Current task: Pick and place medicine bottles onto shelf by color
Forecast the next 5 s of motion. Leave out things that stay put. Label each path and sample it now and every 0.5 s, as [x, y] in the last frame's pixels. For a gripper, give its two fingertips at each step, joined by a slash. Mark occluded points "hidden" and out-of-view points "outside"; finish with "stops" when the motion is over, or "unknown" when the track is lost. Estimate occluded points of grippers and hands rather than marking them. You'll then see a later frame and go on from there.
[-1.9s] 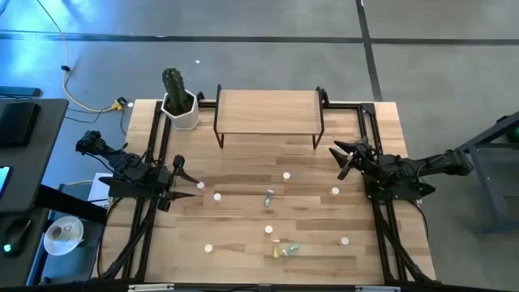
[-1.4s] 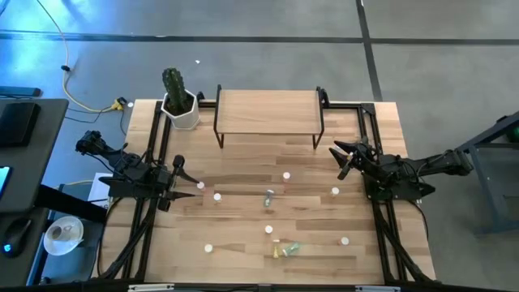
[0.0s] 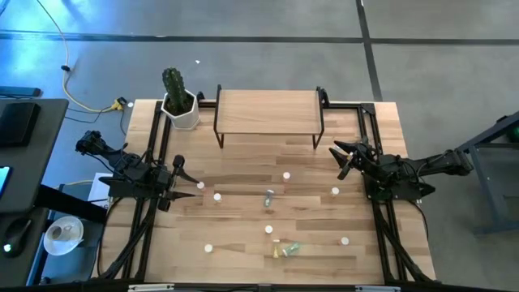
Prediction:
robot's left gripper: [199, 184]/[195, 196] [199, 185]/[195, 196] [199, 185]/[195, 196] [199, 184]/[195, 196] [199, 184]/[195, 196] [200, 178]/[197, 190] [199, 177]/[197, 189] [200, 173]/[198, 184] stops
robot's right gripper: [329, 148]/[333, 142] [329, 148]/[333, 142] [329, 148]/[333, 142] [329, 148]/[333, 142] [329, 148]/[333, 142] [330, 146]/[334, 140] [331, 146]/[334, 139] [318, 155]/[320, 145] [300, 164]/[303, 153] [289, 172]/[292, 162] [284, 177]/[287, 167]

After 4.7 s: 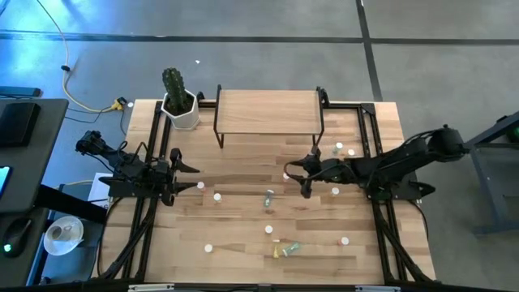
white-capped bottle with pink contents: [286, 178] [286, 178] [286, 178] [285, 177] [284, 176] [291, 152] [305, 114] [304, 104] [302, 94] stops
robot's right gripper: [286, 175]/[289, 164] [283, 178]/[286, 168] [283, 180]/[286, 170] [283, 180]/[285, 174] [281, 178]/[283, 173] [282, 152]/[284, 147] [302, 111]/[306, 107] [307, 88]/[311, 84] [300, 93]/[304, 90] stops

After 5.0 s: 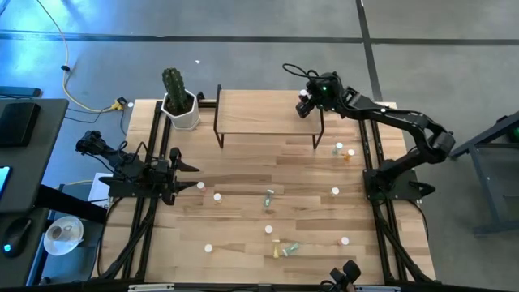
white-capped bottle with yellow contents: [217, 199] [217, 199] [217, 199] [217, 199] [217, 199] [217, 199] [217, 199] [218, 199] [219, 193] [223, 163] [226, 133]
robot's left gripper: [200, 172]/[198, 183] [200, 171]/[198, 183] [198, 169]/[197, 181] [200, 169]/[199, 181] [212, 185]/[210, 197] [216, 191]/[214, 202] [217, 190]/[216, 200] [219, 192]/[218, 202] [220, 193]/[219, 202] [220, 195]/[219, 201] [236, 164]/[236, 171]
robot's right gripper: [299, 97]/[306, 91] [299, 93]/[305, 87] [294, 109]/[299, 101] [287, 133]/[291, 124] [287, 138]/[291, 129] stops

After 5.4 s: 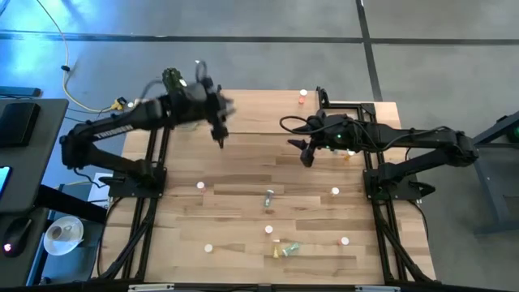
white-capped bottle with yellow contents: [230, 109] hidden hidden hidden hidden hidden hidden hidden hidden hidden [232, 97]
robot's left gripper: [233, 99]/[235, 107] [230, 74]/[233, 80] [235, 89]/[237, 94] [232, 93]/[234, 98] [233, 93]/[236, 98] [231, 93]/[233, 98] [230, 92]/[234, 100] [229, 90]/[234, 98] [226, 83]/[231, 92] [230, 111]/[233, 120] [234, 152]/[234, 162]
robot's right gripper: [288, 140]/[292, 131] [285, 138]/[290, 129] [285, 138]/[290, 129] [285, 138]/[290, 129] [285, 138]/[290, 129] [285, 138]/[290, 129] [285, 138]/[290, 129] [285, 138]/[290, 129] [284, 145]/[287, 136] [285, 165]/[286, 155] [283, 192]/[282, 181]

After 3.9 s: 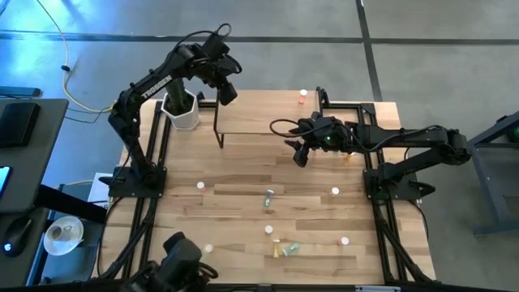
white-capped bottle with orange contents: [268, 230] [268, 230] [268, 230] [268, 230] [268, 230] [268, 230] [268, 230] [268, 231] [268, 231] [266, 218] [263, 201]
robot's left gripper: [227, 84]/[232, 93] [231, 103]/[234, 112] [234, 143]/[235, 153] [233, 172]/[233, 183] [229, 185]/[229, 196] [227, 192]/[227, 203] stops
robot's right gripper: [284, 142]/[288, 133] [284, 160]/[286, 151] [284, 186]/[283, 176] [276, 212]/[274, 202] [269, 231]/[266, 221] [269, 234]/[266, 224] [269, 235]/[266, 224] [269, 236]/[266, 226] [268, 236]/[265, 226] [268, 234]/[266, 228] [262, 217]/[261, 211]

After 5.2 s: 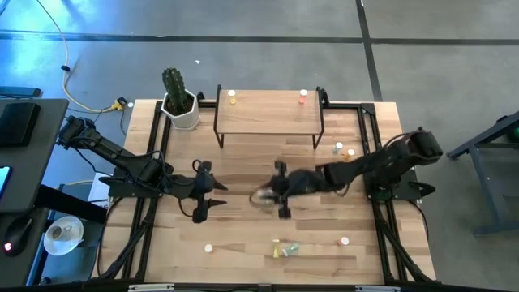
white-capped bottle with orange contents: [262, 195] [272, 147] [283, 99] [282, 94] [280, 99] stops
robot's left gripper: [228, 190]/[227, 202] [229, 163]/[231, 175] [231, 159]/[233, 171] [229, 161]/[231, 172] [230, 161]/[231, 172] [230, 161]/[231, 172] [230, 161]/[231, 172] [229, 161]/[231, 172] [230, 164]/[233, 175] [251, 170]/[254, 181] [263, 187]/[266, 197]
robot's right gripper: [259, 193]/[258, 187] [268, 122]/[271, 116] [283, 89]/[286, 84] [278, 96]/[281, 93] [276, 101]/[279, 97] [277, 100]/[280, 97] [276, 101]/[280, 96] [278, 96]/[283, 90] [279, 110]/[283, 102] [287, 106]/[292, 99] [289, 108]/[294, 100]

